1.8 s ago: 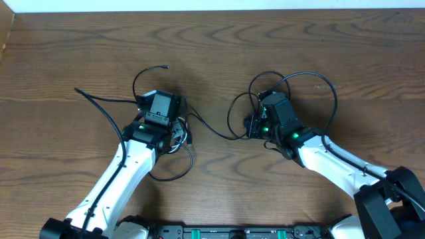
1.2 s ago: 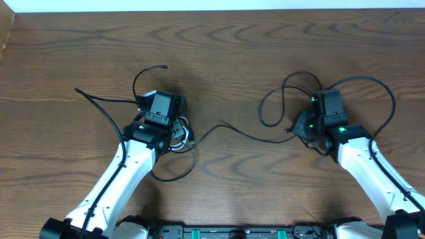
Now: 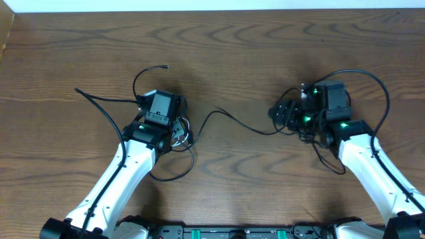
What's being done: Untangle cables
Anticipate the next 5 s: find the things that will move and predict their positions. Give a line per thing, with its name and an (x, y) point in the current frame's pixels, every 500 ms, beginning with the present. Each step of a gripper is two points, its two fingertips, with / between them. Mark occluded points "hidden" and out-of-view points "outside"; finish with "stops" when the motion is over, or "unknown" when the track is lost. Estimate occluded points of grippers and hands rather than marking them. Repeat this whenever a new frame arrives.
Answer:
white cable: (177, 132) (182, 131) (182, 131) (182, 131) (182, 131) (183, 132) (185, 134) (186, 137) (188, 138) (191, 137) (194, 137)
short black cable: (166, 129) (171, 126) (171, 126) (171, 126) (171, 126) (172, 127) (175, 130) (177, 133) (179, 135) (181, 136) (182, 137)
robot's left gripper: (164, 125)/(165, 124) (172, 123)/(173, 123) (172, 123)/(173, 123) (172, 123)/(173, 123) (173, 124)/(174, 123) (172, 124)/(176, 123) (168, 125)/(180, 122) (168, 129)/(183, 125) (184, 141)/(194, 141) (184, 144)/(195, 145) (183, 147)/(197, 150)
robot's right gripper: (269, 112)/(283, 121) (242, 119)/(262, 129) (269, 116)/(299, 130) (232, 106)/(249, 114) (193, 111)/(203, 116) (198, 119)/(198, 119) (200, 121)/(200, 121) (215, 133)/(215, 133) (221, 134)/(221, 134) stops

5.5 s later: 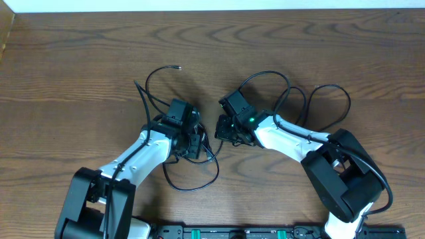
white cable: (195, 138) (190, 134) (181, 140) (169, 142) (164, 148) (165, 150) (179, 152) stops
short black cable: (183, 137) (185, 139) (185, 145) (188, 151) (190, 153) (195, 153) (212, 152) stops
long black cable: (300, 126) (300, 126) (298, 124) (302, 122) (309, 120) (316, 119) (318, 122) (311, 126) stops
robot's left gripper: (185, 147)/(197, 150) (189, 139)/(190, 139) (147, 141)/(148, 140) (130, 145)/(131, 145) (121, 153)/(122, 152) (119, 152)/(120, 151) (113, 152)/(114, 151) (117, 152)/(118, 151) (121, 150)/(122, 149) stops
robot's right gripper: (221, 133)/(221, 133) (221, 133)/(221, 133) (224, 124)/(224, 124) (252, 108)/(252, 108) (335, 101)/(335, 101) (377, 106)/(377, 106) (365, 101)/(365, 101) (328, 111)/(328, 111) (333, 111)/(337, 115) (314, 121)/(341, 138) (275, 140)/(289, 147)

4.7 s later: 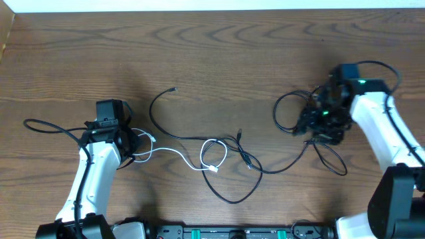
long black cable: (309, 128) (309, 128) (309, 128) (308, 127) (302, 123) (300, 123) stops
robot's right gripper: (295, 133)/(314, 141) (265, 150)/(280, 161) (260, 170)/(265, 179) (268, 175)/(271, 181) (276, 174)/(276, 174) (282, 130)/(282, 130) (271, 134)/(285, 142) (263, 164)/(272, 172) (266, 172)/(272, 181) (270, 176)/(270, 176) (271, 170)/(271, 170)

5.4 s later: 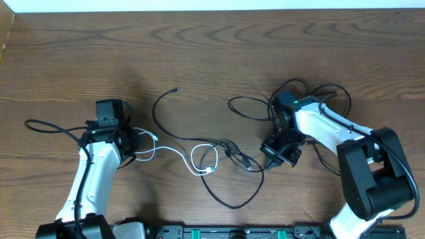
white cable: (177, 155) (177, 155) (177, 155) (177, 155) (179, 154) (182, 150) (186, 151) (186, 151) (186, 152) (187, 155) (188, 155)
long black cable: (297, 123) (296, 116) (303, 116) (308, 118) stops
robot's left gripper: (126, 147)/(127, 146) (126, 147)/(127, 146) (126, 147)/(127, 146) (126, 147)/(127, 146) (127, 146)/(129, 145) (145, 138)/(146, 137) (157, 135)/(158, 135) (155, 136)/(156, 135) (155, 135)/(156, 135) (155, 135)/(156, 135) (146, 140)/(164, 130)
robot's right gripper: (267, 167)/(267, 167) (275, 140)/(275, 140) (307, 129)/(307, 129) (317, 120)/(340, 141) (280, 107)/(312, 119) (225, 119)/(253, 114) (186, 129)/(209, 115) (177, 129)/(197, 110) (167, 144)/(180, 123) (169, 132)/(169, 132) (172, 131)/(172, 131)

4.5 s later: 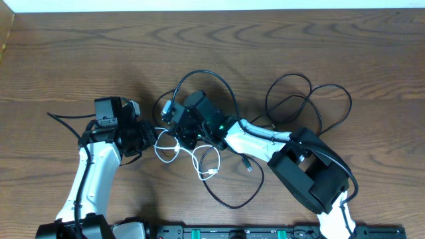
white cable: (187, 155) (188, 155) (188, 146) (188, 137) (200, 154) (201, 164) (197, 167) (197, 167) (198, 167) (198, 166) (198, 157)
robot's left gripper: (155, 135)/(156, 135) (146, 140)/(164, 130) (142, 141)/(165, 128) stops
robot's right gripper: (169, 132)/(169, 132) (172, 131)/(172, 131) (180, 125)/(180, 125) (189, 113)/(189, 113) (215, 146)/(215, 146) (216, 160)/(216, 160) (211, 163)/(219, 160) (206, 165)/(223, 158) (209, 161)/(226, 155) (210, 161)/(224, 157) (217, 159)/(218, 159)

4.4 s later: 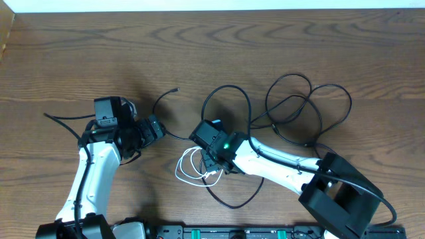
white cable: (198, 167) (198, 159) (199, 151) (200, 139) (203, 119) (194, 139) (179, 177) (180, 178) (179, 165) (177, 152) (179, 139)
short black cable: (213, 156) (211, 152) (209, 147) (207, 141) (202, 136) (199, 142) (199, 148) stops
robot's right gripper: (209, 160)/(223, 155) (214, 160)/(220, 158) (217, 156)/(217, 156) (211, 137)/(211, 137) (211, 122)/(211, 122) (209, 118)/(209, 118) (204, 133)/(221, 121) (175, 163)/(196, 159) (162, 174)/(175, 176) (168, 162)/(168, 162) (179, 148)/(179, 148)

